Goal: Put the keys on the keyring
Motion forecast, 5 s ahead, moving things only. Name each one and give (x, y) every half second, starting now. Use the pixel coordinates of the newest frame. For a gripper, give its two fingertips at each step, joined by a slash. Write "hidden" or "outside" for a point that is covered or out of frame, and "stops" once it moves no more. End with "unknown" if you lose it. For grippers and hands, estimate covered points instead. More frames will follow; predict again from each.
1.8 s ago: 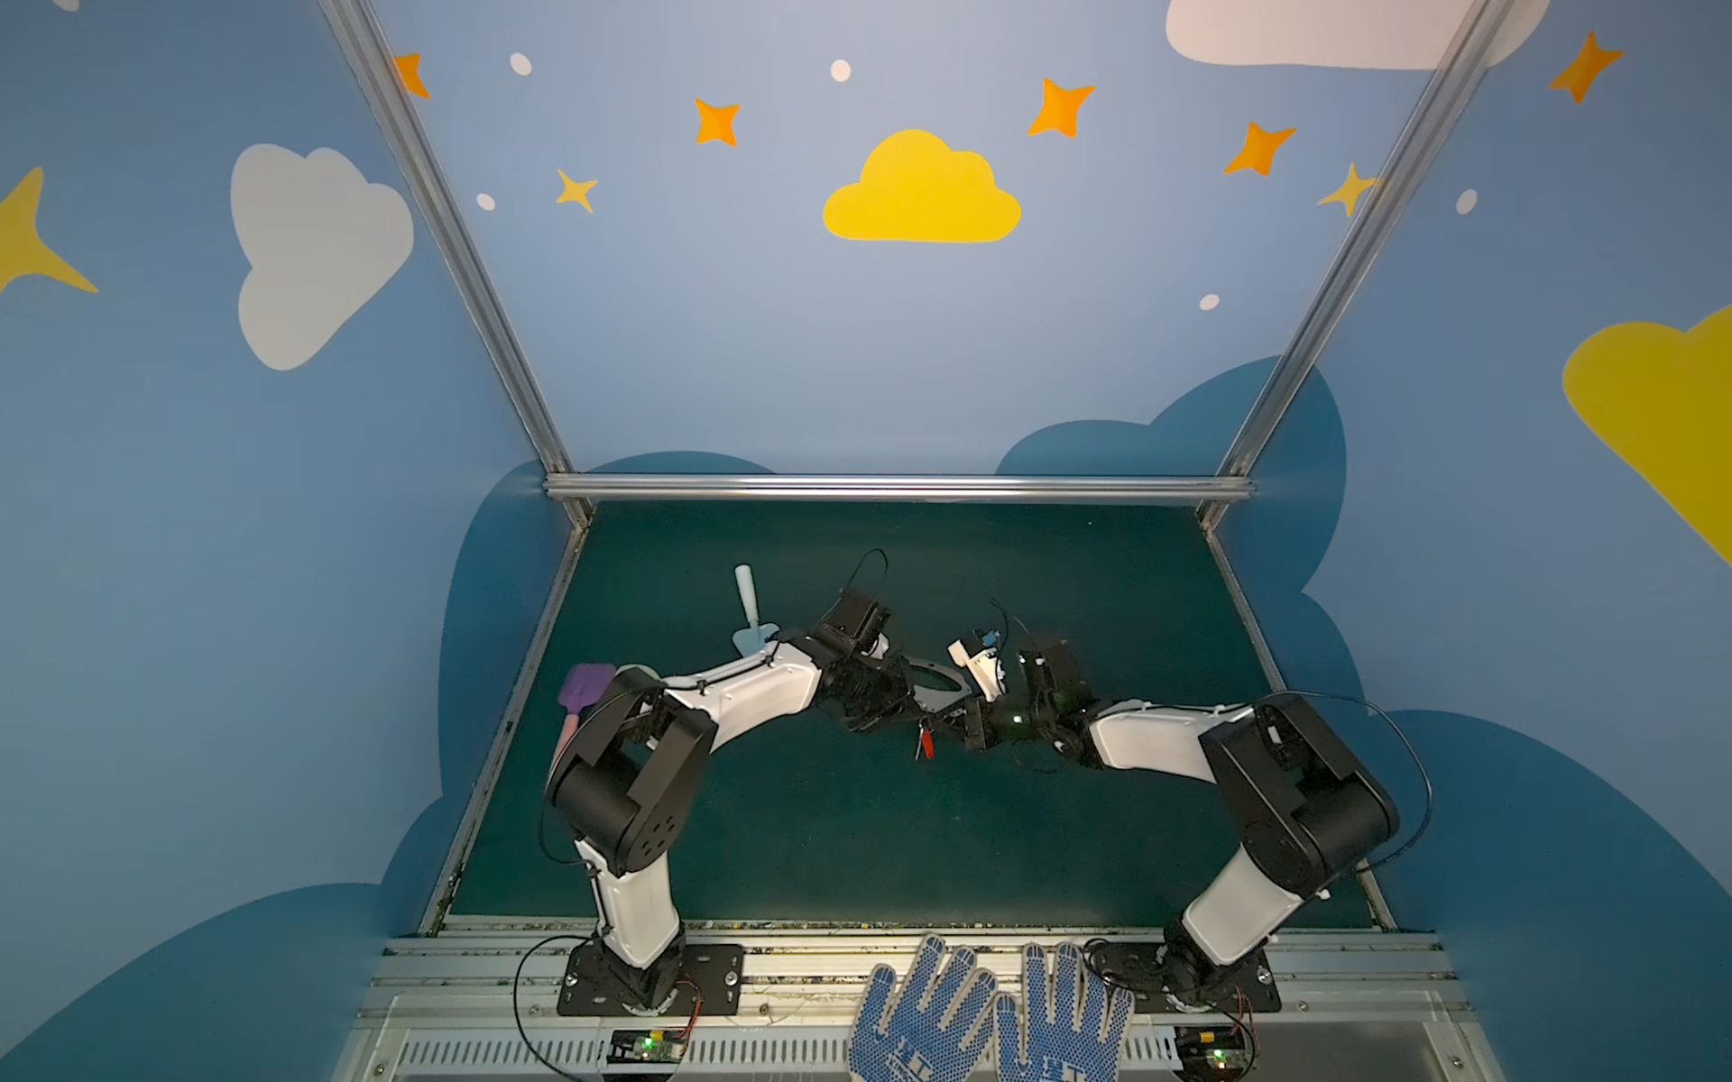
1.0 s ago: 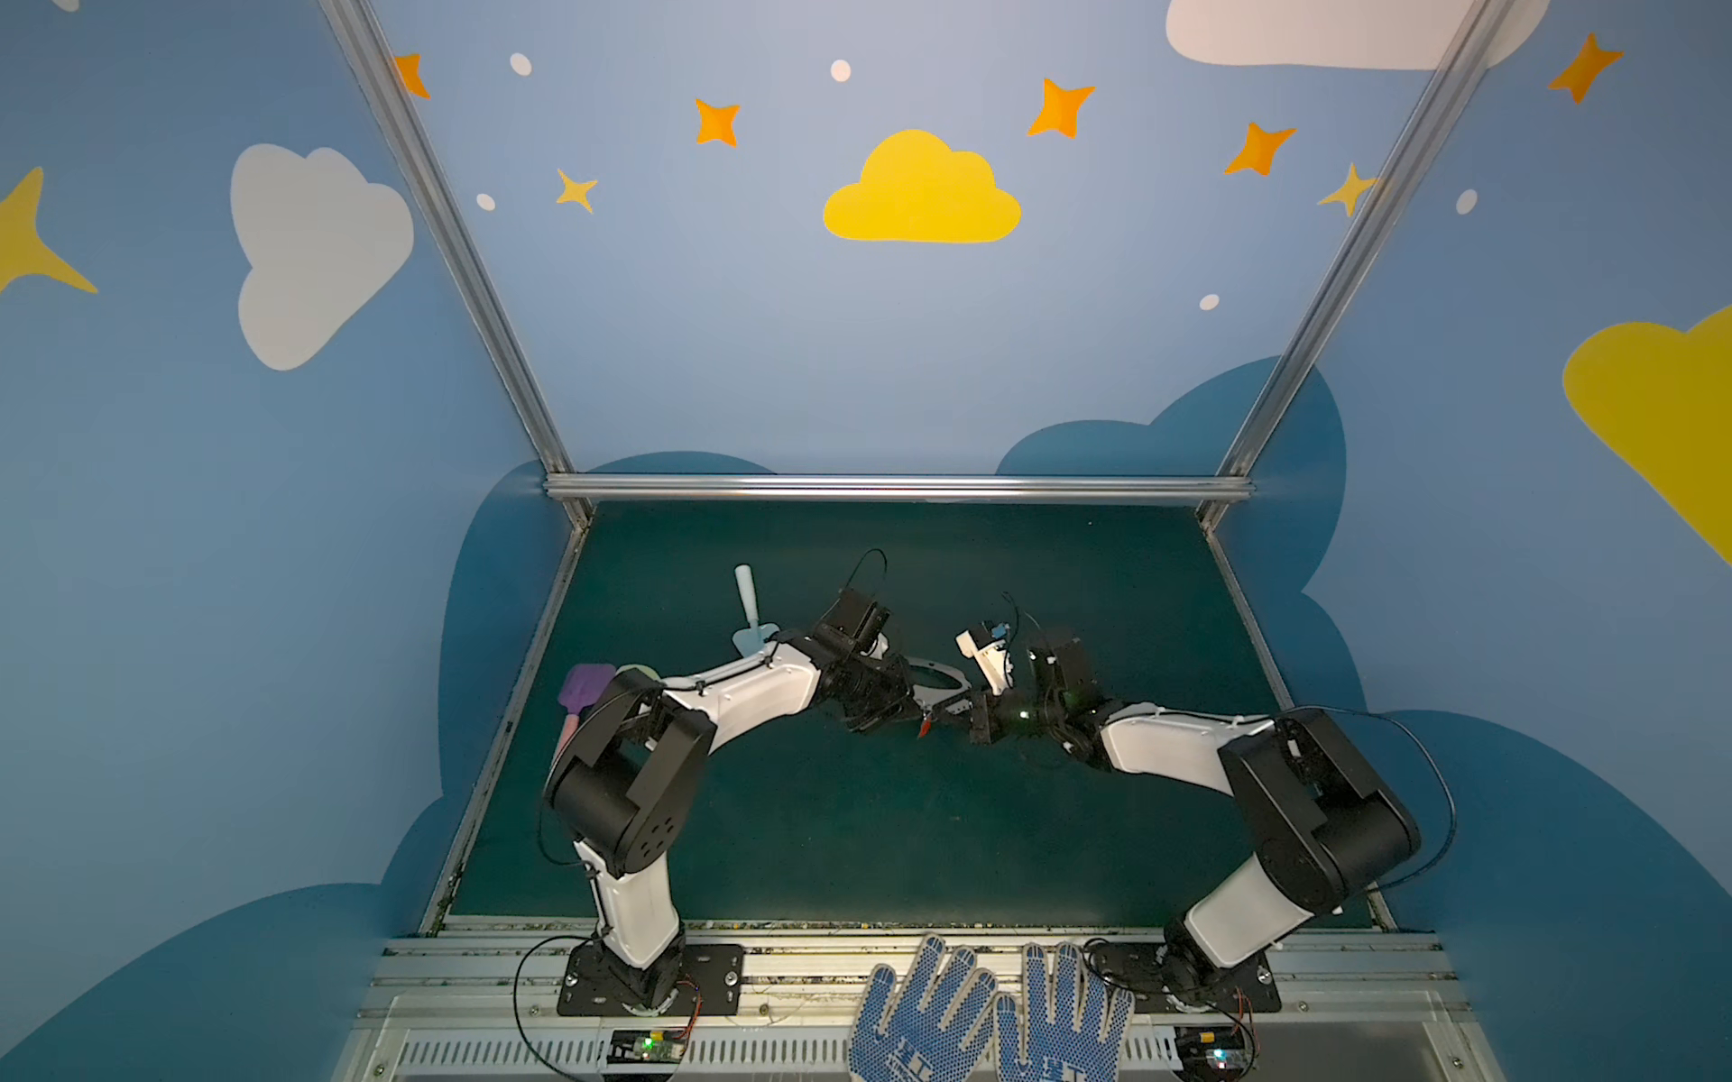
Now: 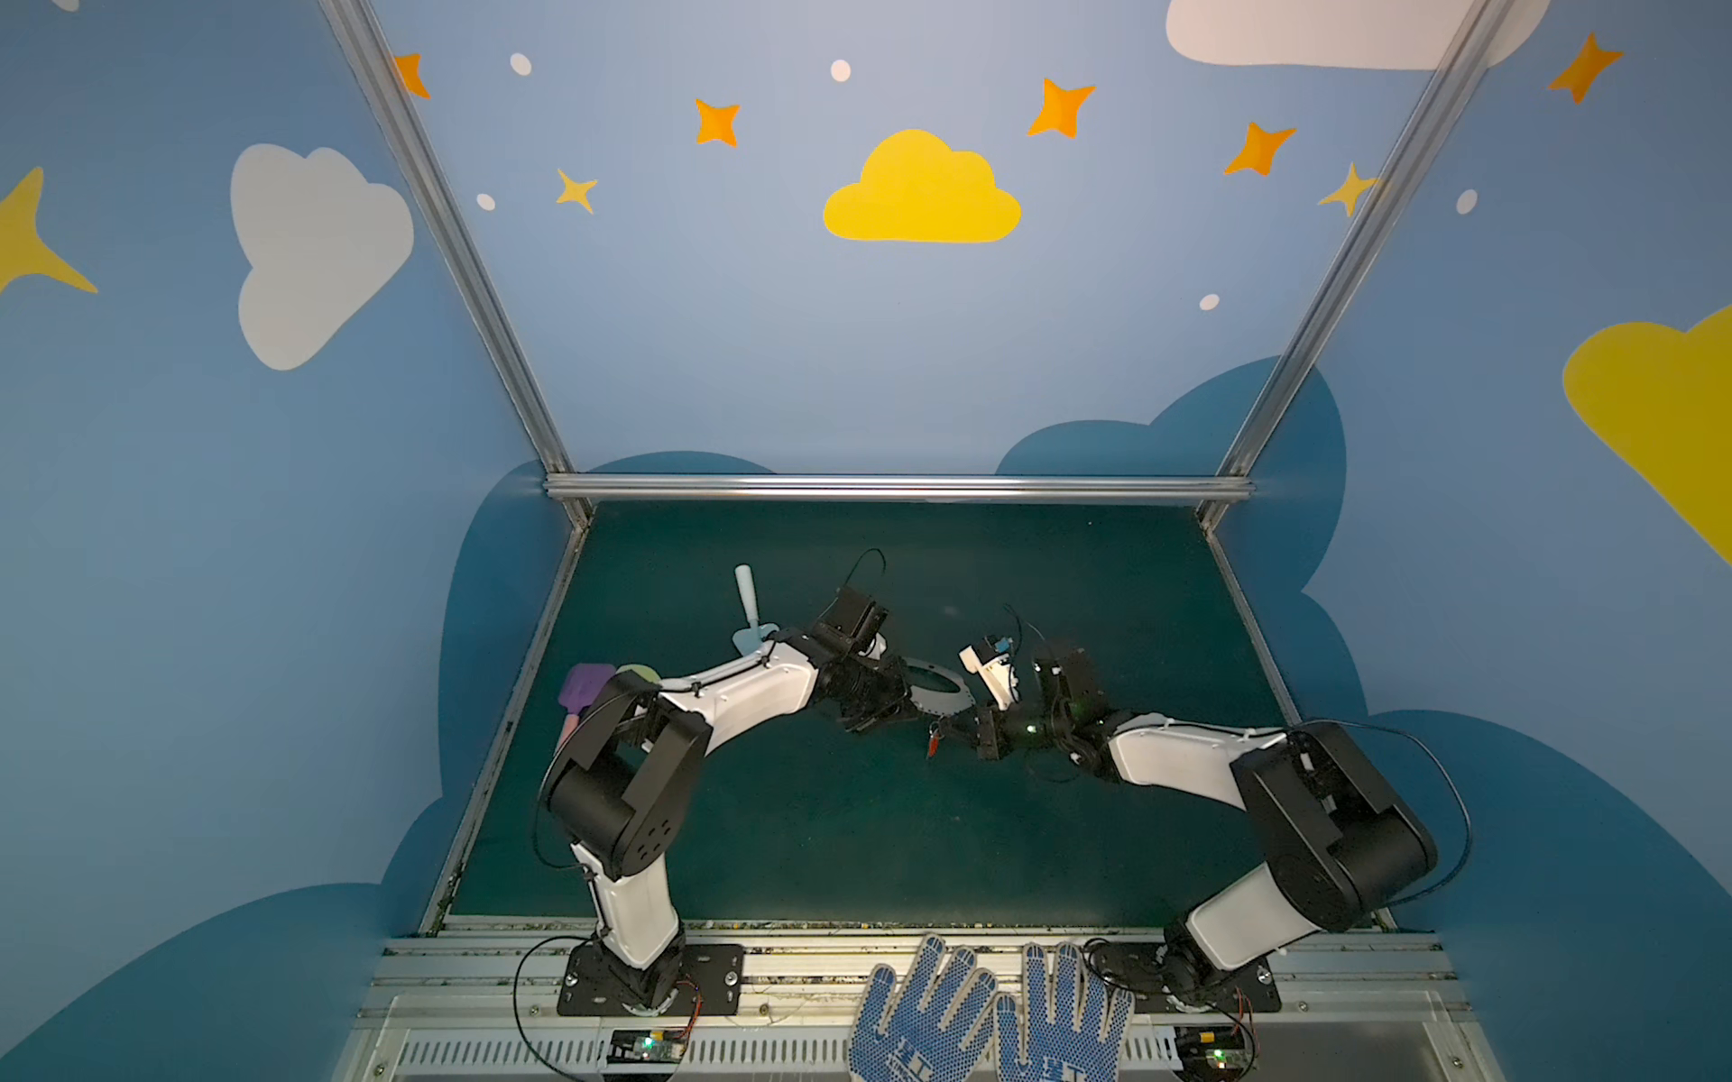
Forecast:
key with red tag: (934, 738) (926, 740) (920, 741) (918, 738) (921, 732) (926, 721) (928, 722) (938, 729) (955, 735) (971, 741) (980, 744)
right gripper: (942, 720)/(942, 728) (936, 718)/(936, 726) (930, 716)/(930, 724) (928, 713)/(928, 722) (930, 708)/(930, 716) (939, 701)/(939, 709) (940, 704)/(940, 712) (949, 712)/(949, 721) (966, 719)/(966, 727) (982, 725)/(982, 733) (988, 728)/(988, 736)

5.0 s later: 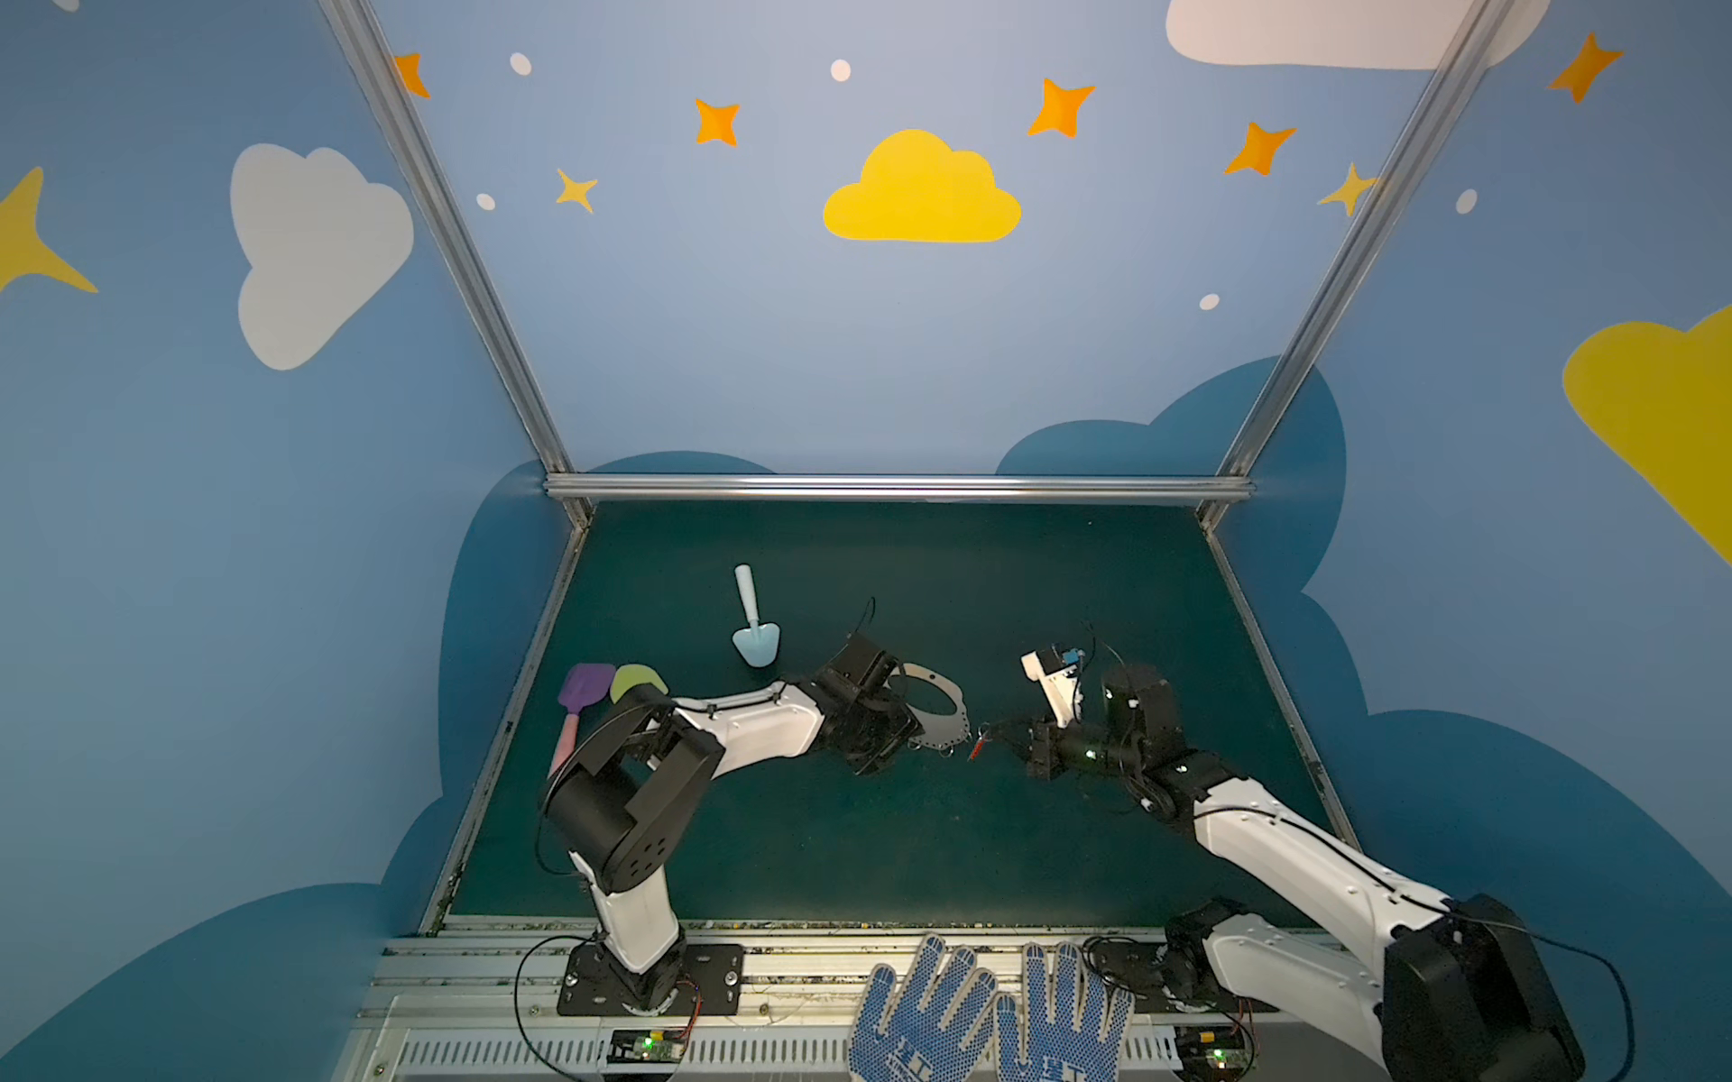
key with red tag: (980, 744) (982, 738) (982, 741) (981, 741) (980, 741) (979, 743) (977, 746) (953, 758) (925, 767) stops
right gripper: (988, 728)/(988, 736) (991, 722)/(991, 733) (991, 722)/(991, 733) (989, 723)/(989, 734) (988, 724)/(988, 735) (987, 726)/(987, 738) (985, 727)/(985, 741) (959, 742)/(959, 751) (931, 747)/(931, 755) (919, 746)/(919, 754) (913, 744)/(913, 752)

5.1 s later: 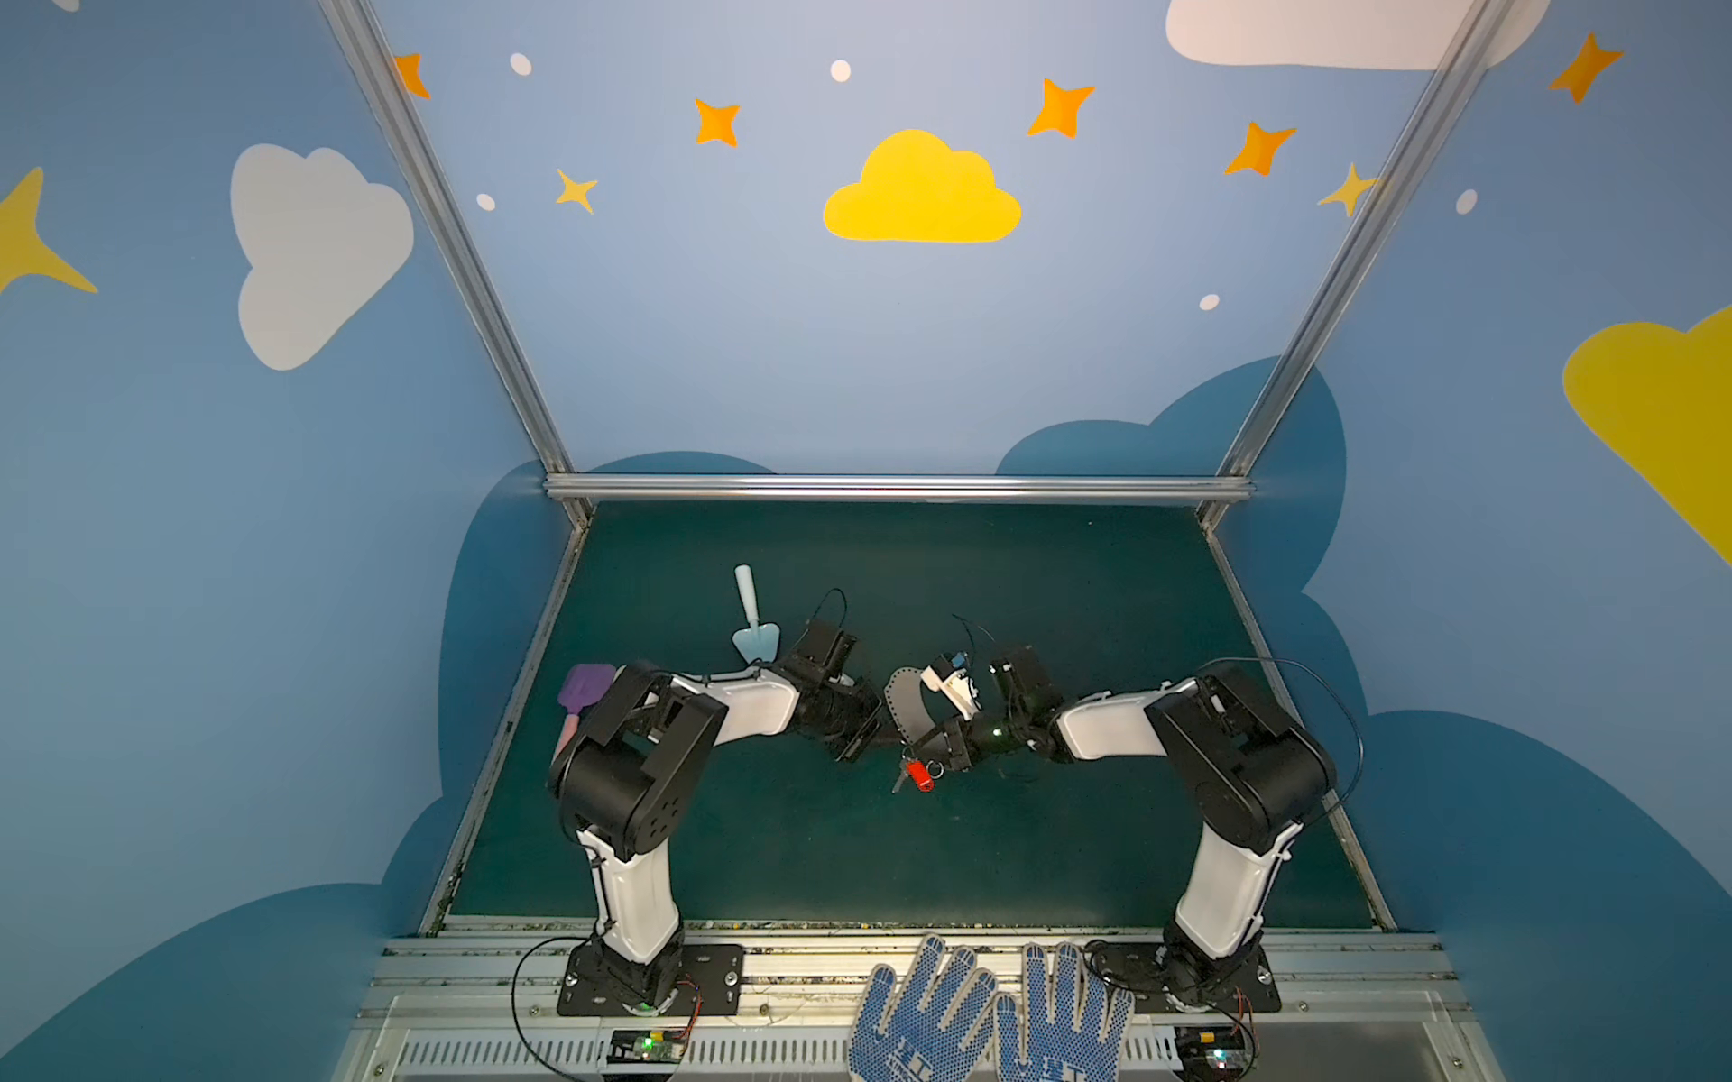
key with red tag: (915, 774) (915, 767) (915, 761) (916, 759) (919, 756) (923, 761) (927, 776) (930, 797) (933, 818) (924, 818) (912, 813)
right gripper: (912, 744)/(912, 752) (913, 739)/(913, 747) (915, 736)/(915, 744) (919, 730)/(919, 738) (924, 728)/(924, 736) (927, 729)/(929, 738) (929, 741)/(931, 752) (930, 763)/(931, 774) (931, 785)/(931, 796) stops

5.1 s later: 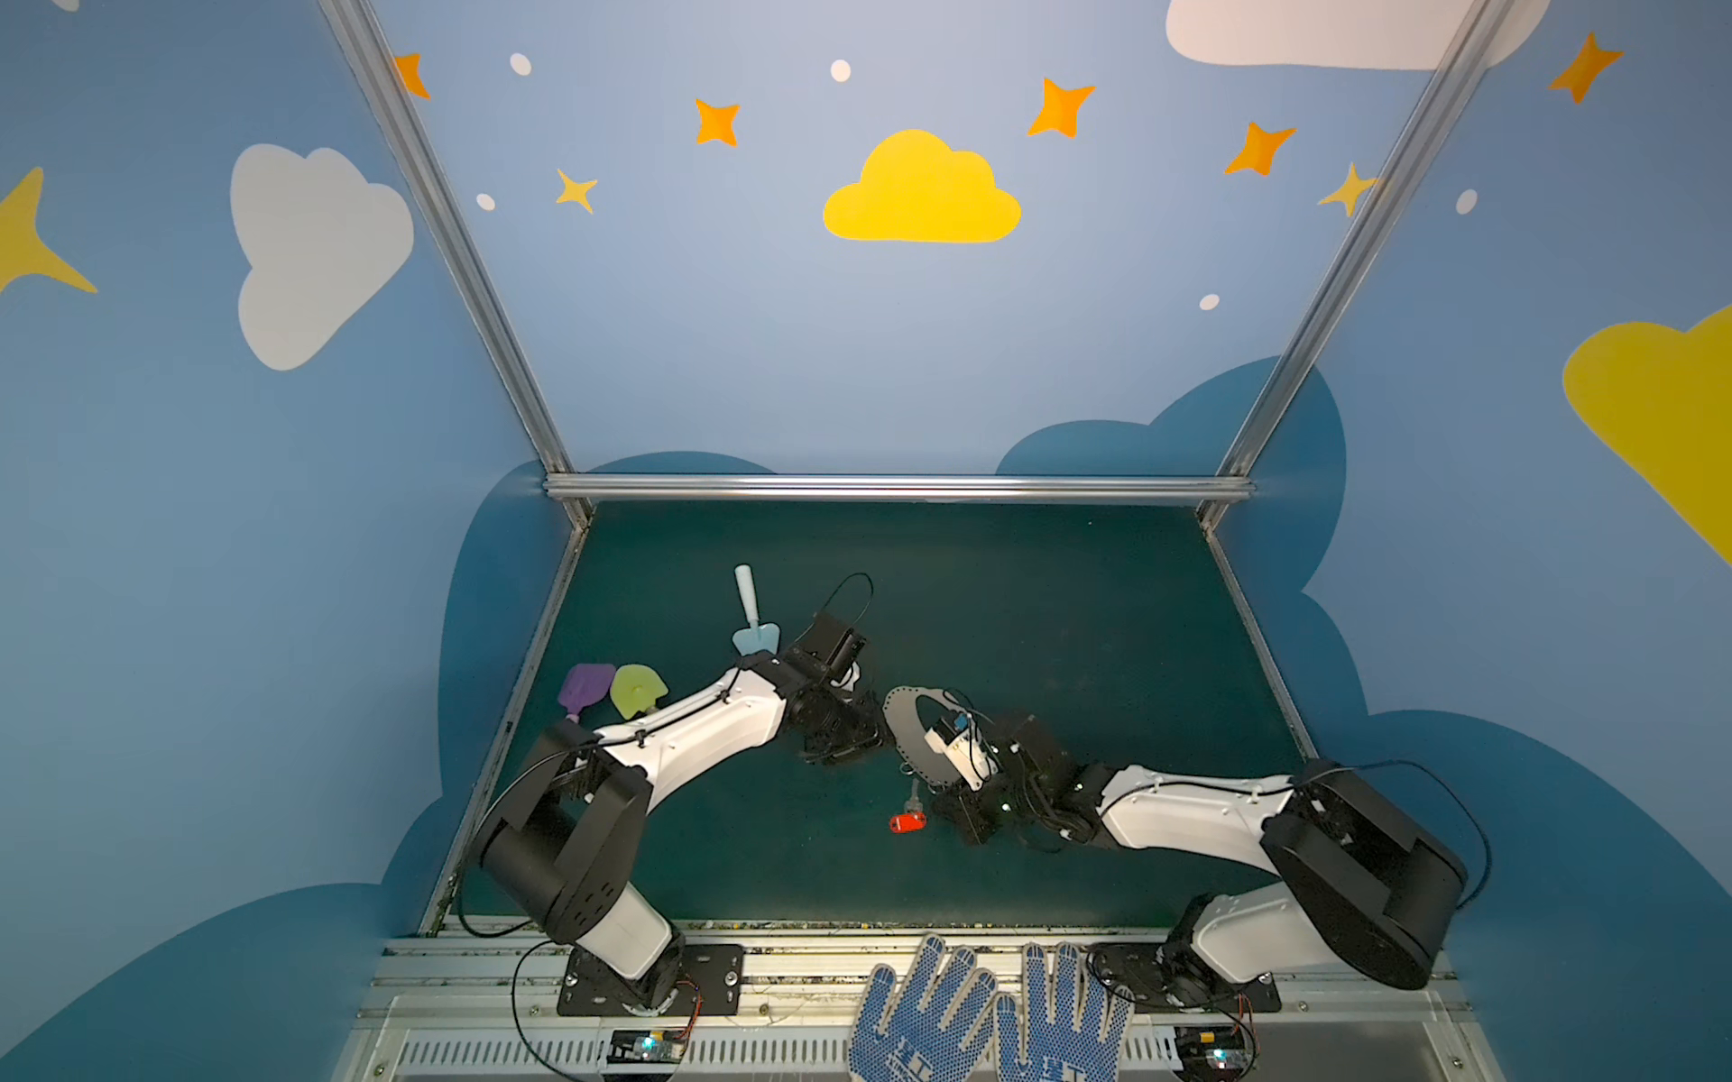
key with red tag: (909, 811) (909, 811) (909, 811) hidden hidden hidden hidden (961, 729) stops
left gripper: (874, 749)/(885, 728) (889, 773)/(902, 753) (908, 809)/(924, 797) (907, 807)/(924, 799) (909, 806)/(921, 800) (912, 804)/(920, 799) (936, 766)/(939, 759) (963, 725)/(960, 717) stops
right gripper: (923, 784)/(923, 795) (944, 770)/(944, 785) (993, 761)/(994, 777) (1014, 762)/(1017, 778) (1019, 760)/(1020, 776) (1018, 760)/(1018, 776) (1005, 736)/(1003, 753) (991, 709)/(985, 728) (982, 700)/(978, 723) stops

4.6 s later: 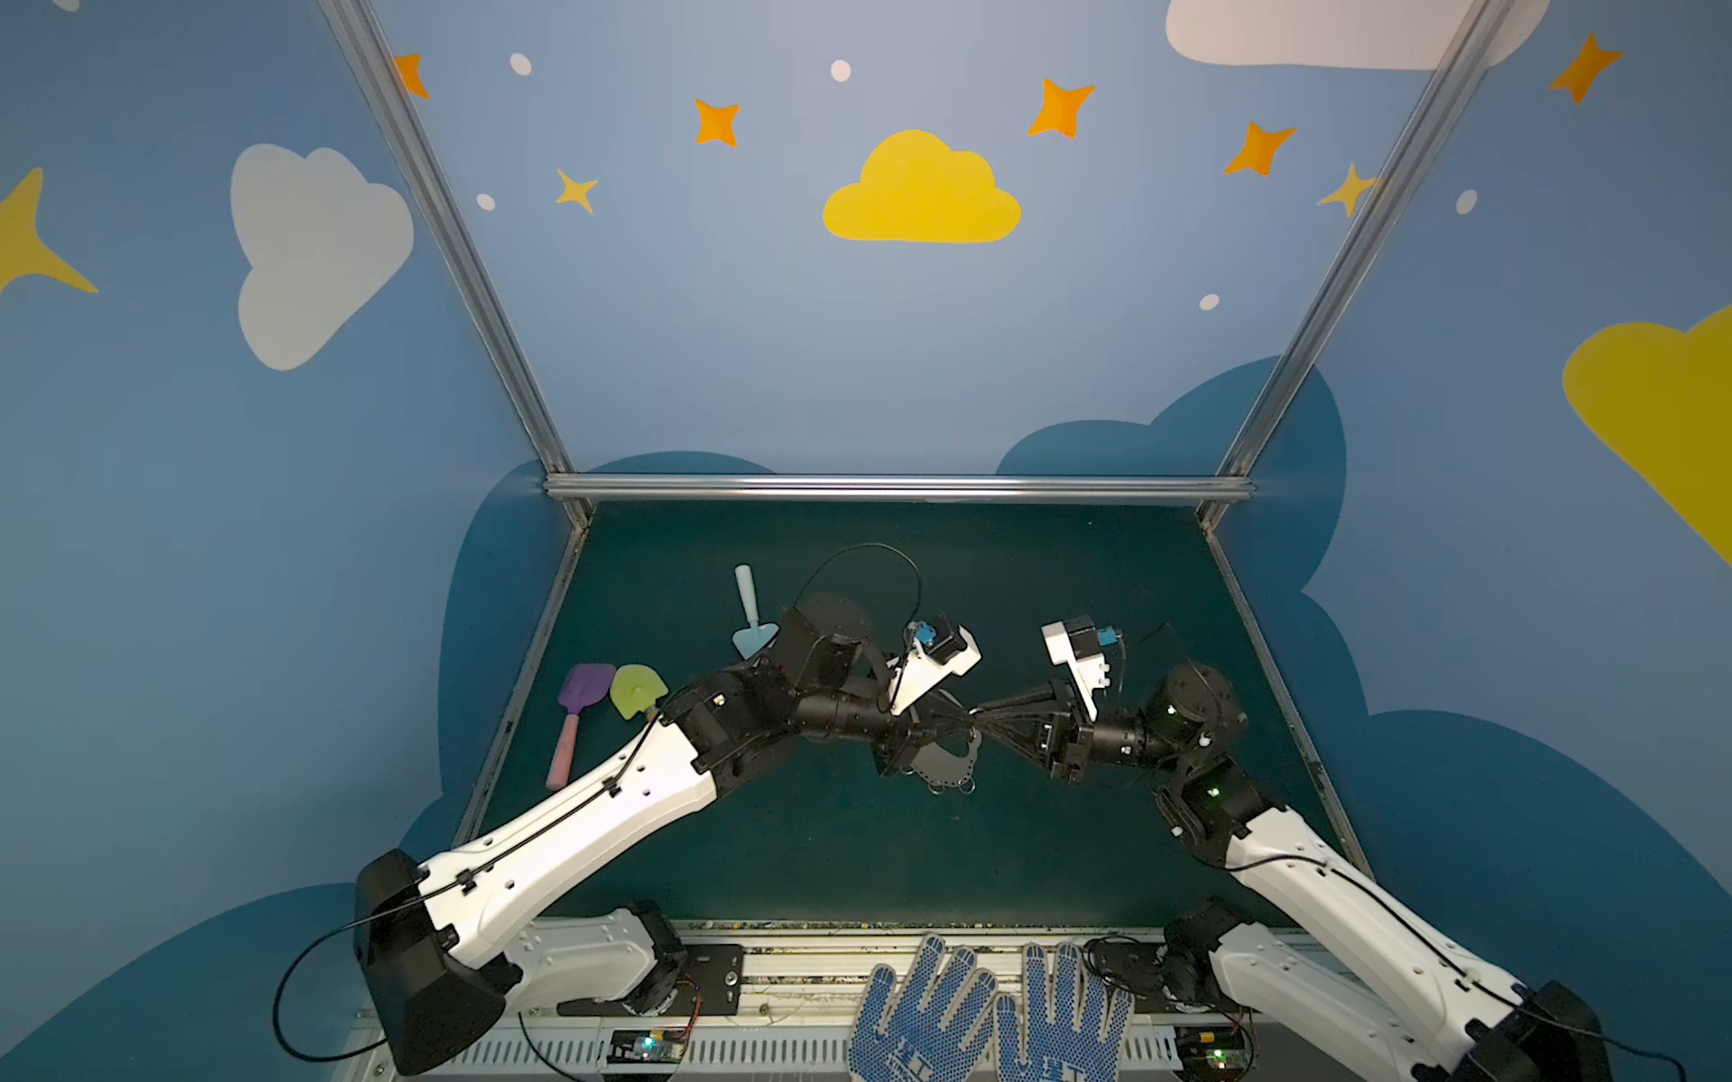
key with red tag: (969, 728) (972, 724) (977, 718) (976, 715) (970, 717) (966, 717) (962, 717) (979, 733) (991, 754) stops
left gripper: (969, 720)/(966, 711) (969, 727)/(967, 705) (932, 710)/(936, 688) (913, 701)/(921, 680) (917, 700)/(925, 681) (922, 698)/(930, 679) (927, 696)/(935, 677) (910, 708)/(918, 689) (890, 730)/(895, 711) stops
right gripper: (974, 706)/(974, 722) (975, 708)/(975, 716) (980, 703)/(980, 711) (977, 702)/(977, 710) (970, 703)/(970, 711) (967, 702)/(967, 710) (964, 701)/(964, 709) (980, 717)/(980, 725) (993, 739)/(993, 747) stops

